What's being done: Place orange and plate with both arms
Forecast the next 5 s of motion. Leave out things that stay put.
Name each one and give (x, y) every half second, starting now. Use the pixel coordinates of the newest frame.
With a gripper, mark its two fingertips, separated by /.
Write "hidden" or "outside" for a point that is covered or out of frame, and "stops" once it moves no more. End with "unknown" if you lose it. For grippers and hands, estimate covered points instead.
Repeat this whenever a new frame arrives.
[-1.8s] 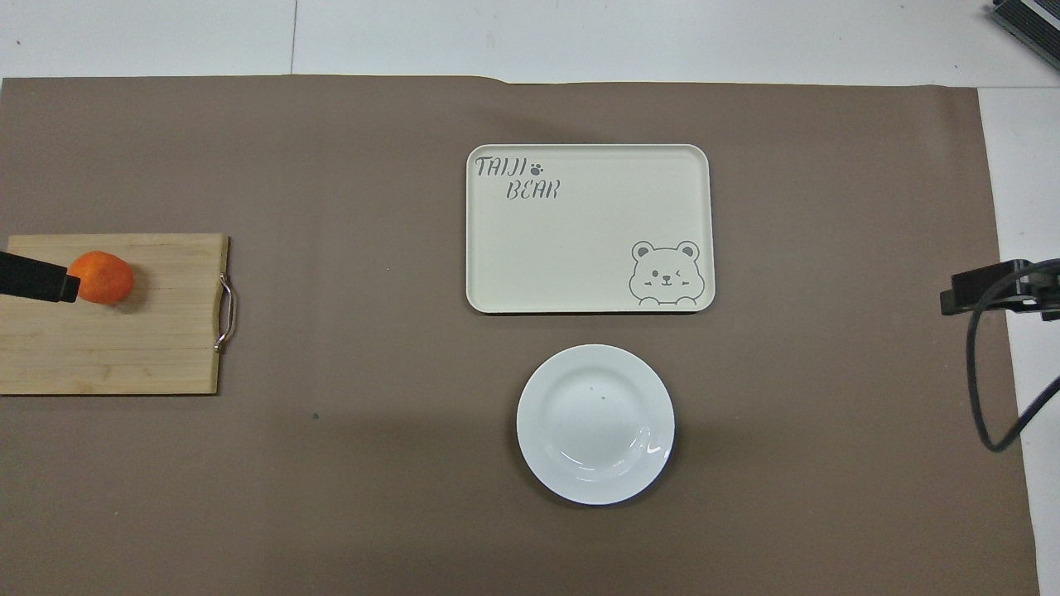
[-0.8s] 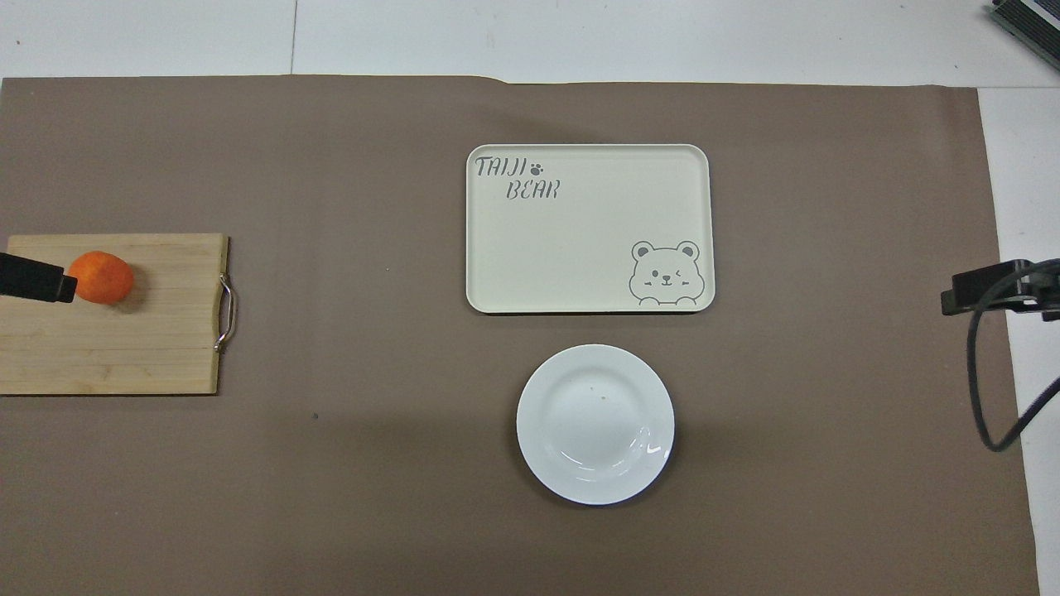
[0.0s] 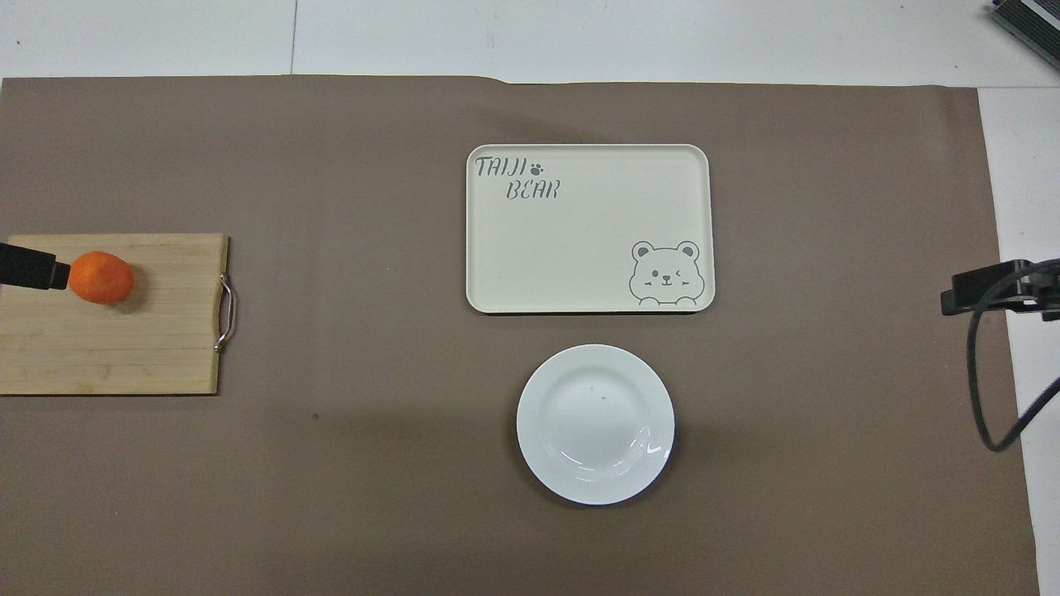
robot's left gripper: (55, 275)/outside (58, 251)/outside (58, 239)/outside (65, 226)/outside (94, 226)/(20, 219) (100, 239)/(34, 231) (139, 263)/(79, 256) (138, 277)/(79, 270) (139, 282)/(80, 276) (137, 286)/(86, 279) (140, 267)/(87, 257)

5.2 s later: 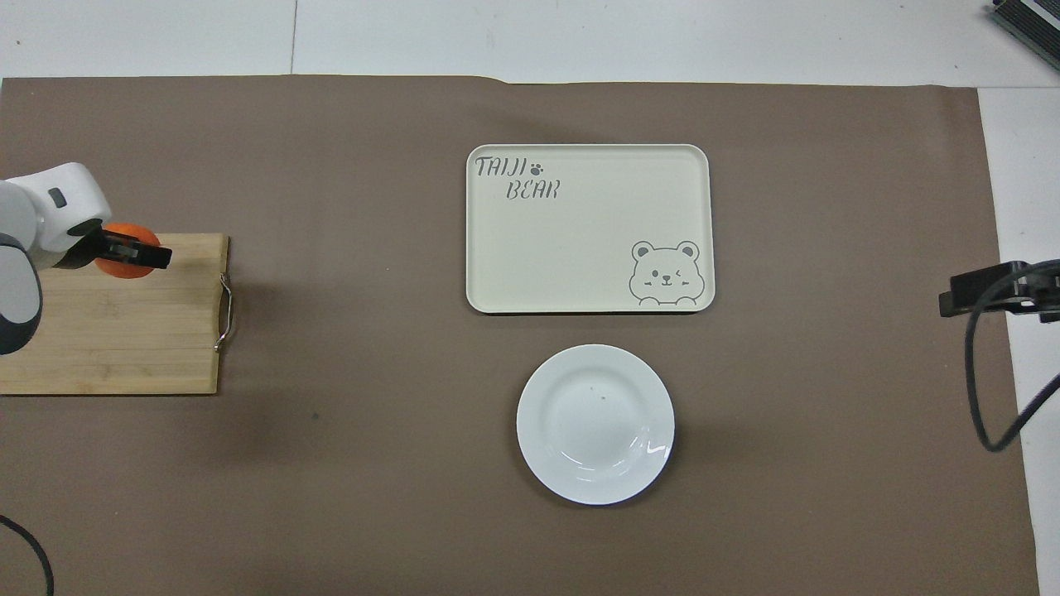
orange: (126, 250) (290, 253) hidden hidden hidden (595, 391) hidden (603, 391) stops
robot's left gripper: (172, 252)/(119, 237) (322, 258)/(272, 239) (483, 304)/(432, 284) (573, 358)/(523, 336) (610, 403)/(563, 380) (619, 413)/(564, 387) (615, 403)/(557, 378) (534, 350)/(469, 336) (383, 275)/(312, 265) (218, 244)/(132, 233) (108, 250)/(11, 235)

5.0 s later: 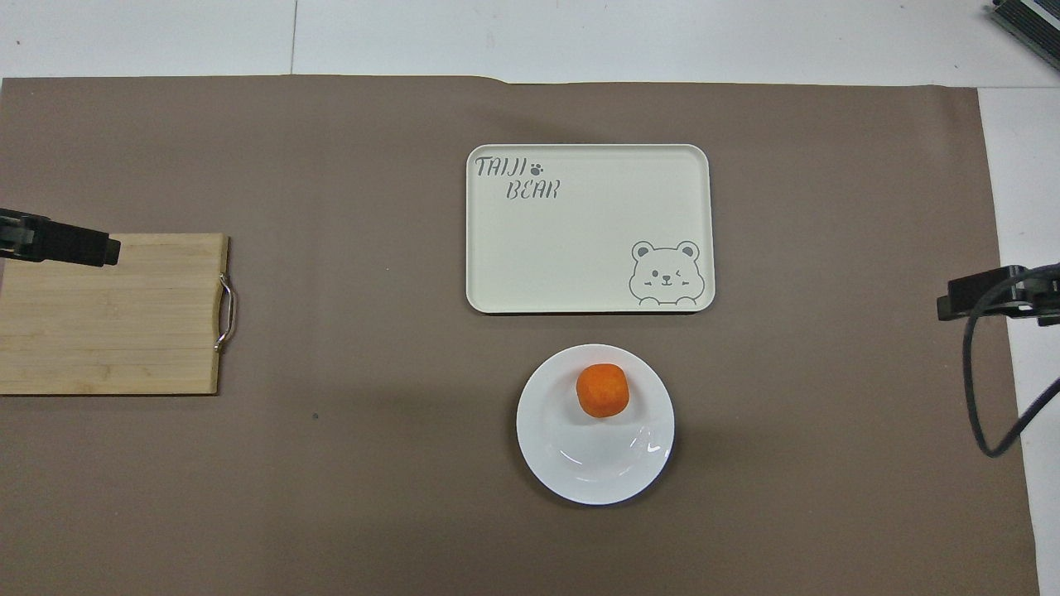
robot's left gripper: (107, 250)/(9, 235) (110, 268)/(13, 251) (108, 281)/(11, 265) (108, 281)/(11, 265) (112, 282)/(15, 264) (104, 281)/(6, 265) stops
robot's right gripper: (1039, 316)/(947, 309) (1039, 316)/(946, 309) (1039, 316)/(946, 309) (1041, 320)/(949, 312) (1010, 321)/(922, 317) (871, 328)/(807, 320) (765, 370)/(717, 365) (721, 394)/(682, 390) (681, 411)/(646, 409) (670, 419)/(638, 414) (650, 422)/(635, 420)

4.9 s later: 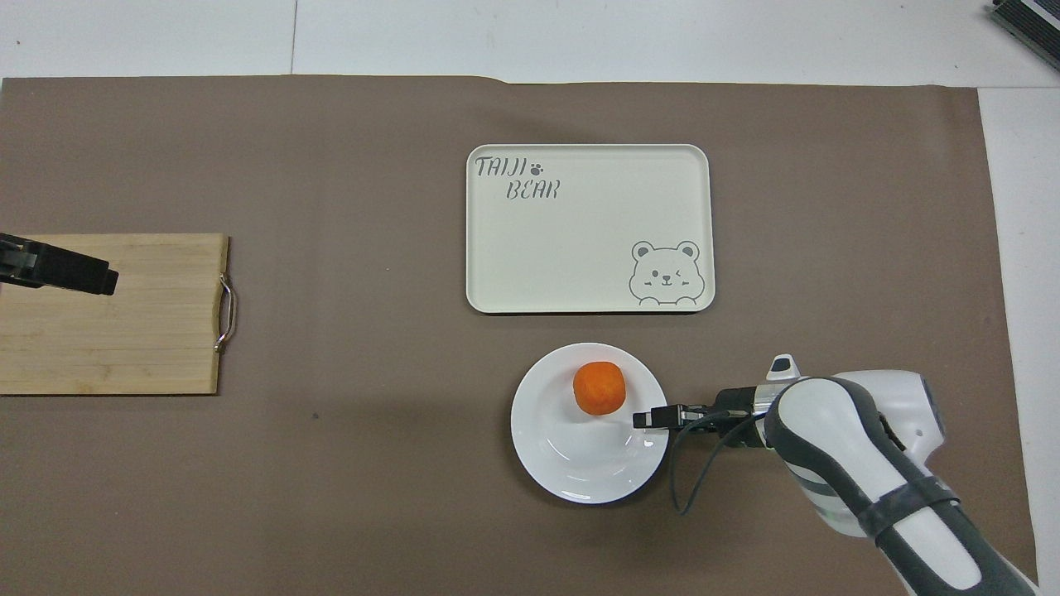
orange: (600, 387) (583, 381) (549, 393) (535, 366) (550, 302) (550, 216) (544, 203) (543, 211) (546, 223) stops
white round plate: (590, 422) (581, 420) (577, 402) (575, 365) (587, 294) (589, 220) (583, 210) stops
robot's right gripper: (652, 422)/(634, 419) (641, 419)/(638, 419) (635, 394)/(634, 393) (639, 355)/(637, 355) (655, 282)/(654, 281) (656, 221)/(655, 220) (642, 215)/(640, 214) (640, 218)/(639, 217) (643, 217)/(634, 211) (691, 205)/(659, 196) (752, 184)/(700, 186)

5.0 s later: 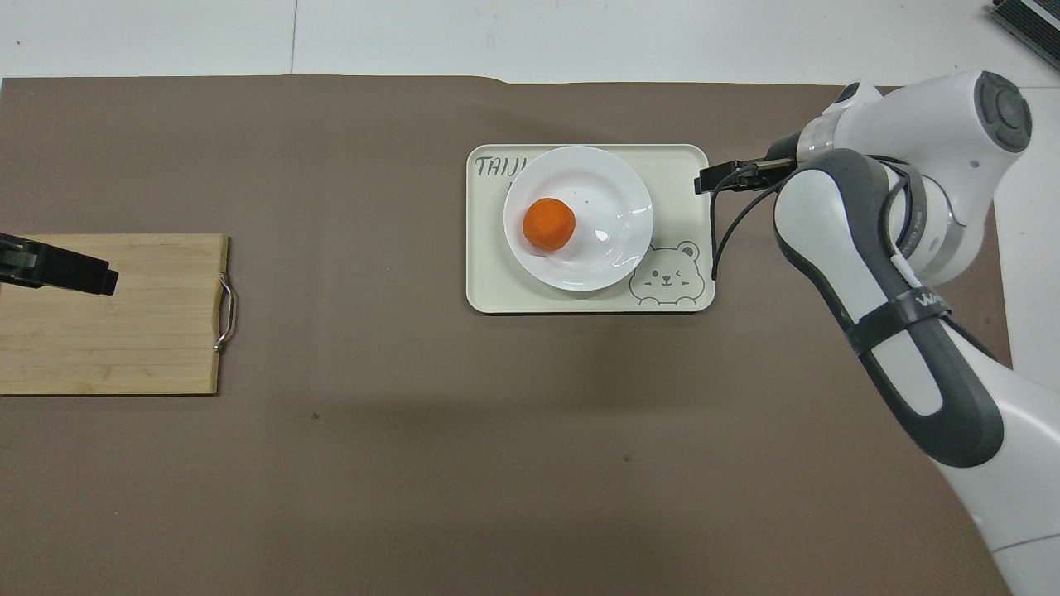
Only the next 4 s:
robot's right gripper: (755, 184)/(703, 186) (838, 229)/(771, 225) (957, 284)/(876, 276) (1025, 321)/(936, 310) outside/(984, 327) outside/(989, 313) outside/(984, 313) outside/(973, 313) outside/(971, 313)

